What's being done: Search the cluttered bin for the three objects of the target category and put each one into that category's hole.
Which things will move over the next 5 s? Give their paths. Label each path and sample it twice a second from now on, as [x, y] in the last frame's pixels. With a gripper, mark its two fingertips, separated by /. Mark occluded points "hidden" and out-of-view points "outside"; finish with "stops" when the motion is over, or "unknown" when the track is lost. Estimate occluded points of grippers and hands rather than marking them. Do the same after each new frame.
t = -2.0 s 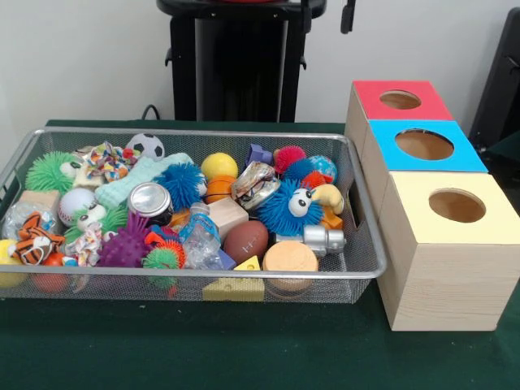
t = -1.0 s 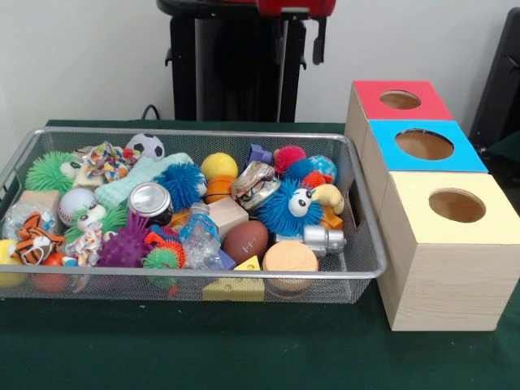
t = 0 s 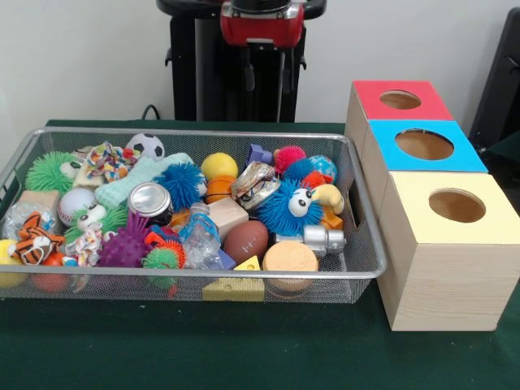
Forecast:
gripper: [279, 89]/[251, 88] [256, 92]/[227, 91] [248, 87]/[218, 85] [215, 86]/[183, 83] [164, 92]/[131, 88] [161, 104]/[128, 100] [187, 128]/[156, 126] [179, 150]/[149, 149] [123, 129]/[94, 127] [102, 109]/[75, 105] [127, 119]/[101, 116]

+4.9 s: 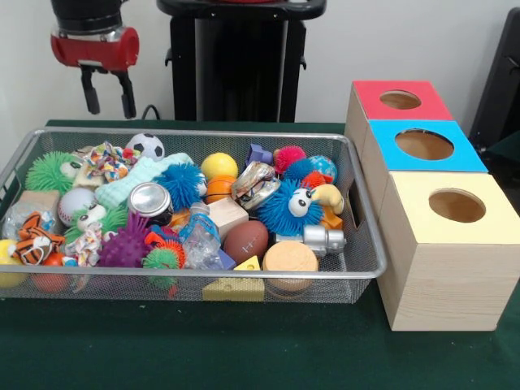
gripper: [122, 116]/[95, 113] [152, 134]/[127, 133] [161, 136]/[135, 136] [109, 107]/[82, 105] [97, 97]/[67, 95] [133, 108]/[100, 105] [128, 111]/[96, 108] [84, 122]/[53, 119] [103, 141]/[74, 139] [128, 137]/[99, 136] [134, 138]/[107, 138]

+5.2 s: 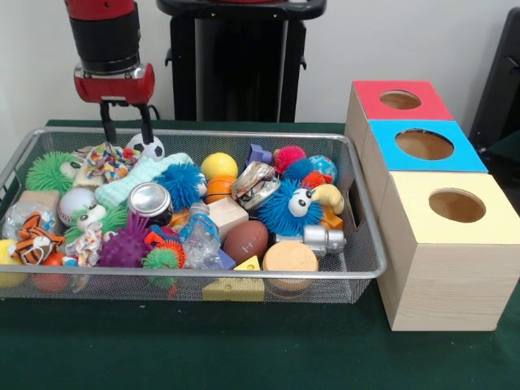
multicolored fabric scrunchie: [110, 162] [110, 162] [110, 162] [110, 162] [110, 162] [110, 162] [110, 162] [110, 162] [113, 164] [111, 171] [112, 176]
gripper: [140, 142]/[114, 142] [152, 146]/[126, 147] [124, 115]/[98, 114] [102, 105]/[73, 102] [128, 108]/[98, 105] [121, 122]/[91, 119] [98, 144]/[69, 140] [113, 160]/[85, 158] [126, 155]/[98, 153] [127, 167]/[100, 165] [133, 176]/[106, 175]

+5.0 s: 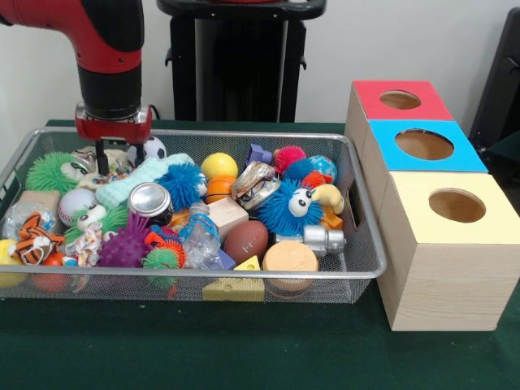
gripper: [133, 176]/[106, 175] [130, 176]/[103, 175] [128, 176]/[101, 175] [128, 176]/[101, 175] [128, 176]/[101, 175] [128, 176]/[101, 175] [127, 176]/[101, 175] [125, 177]/[98, 175] [121, 176]/[94, 175] [122, 177]/[95, 176] [117, 178]/[100, 177]

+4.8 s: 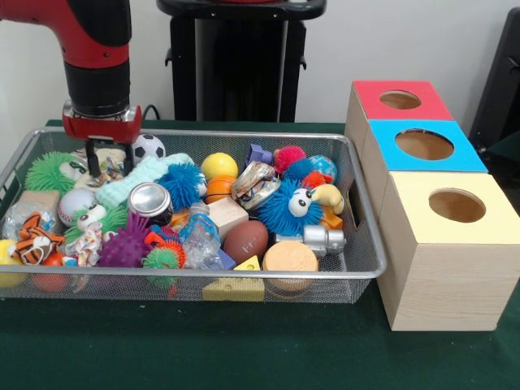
multicolored fabric scrunchie: [110, 175] [109, 175] [110, 171] [111, 161] [107, 151] [111, 145] [129, 127] [145, 117] [181, 106] [218, 82] [226, 63]
gripper: [122, 177]/[96, 176] [108, 178]/[108, 178] [108, 178]/[108, 178] [109, 151]/[109, 151] [103, 141]/[103, 141] [106, 137]/[106, 137] [123, 113]/[123, 113] [138, 106]/[138, 106] [171, 95]/[171, 95] [223, 67]/[223, 67] [226, 44]/[226, 44]

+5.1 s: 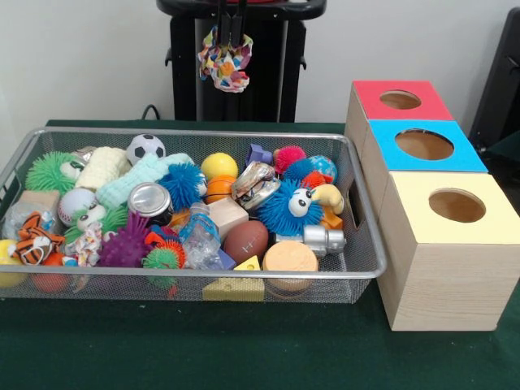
multicolored fabric scrunchie: [226, 60] [226, 56] [247, 54] [268, 51] [294, 51] [316, 55] [334, 57] [353, 57] [358, 57] [356, 62] [357, 63]
gripper: [225, 42]/[225, 42] [225, 38]/[225, 38] [248, 37]/[248, 37] [270, 34]/[270, 34] [296, 33]/[296, 33] [319, 39]/[319, 39] [335, 43]/[335, 43] [357, 41]/[357, 41] [359, 42]/[359, 42] [355, 48]/[355, 48] [367, 45]/[367, 45]

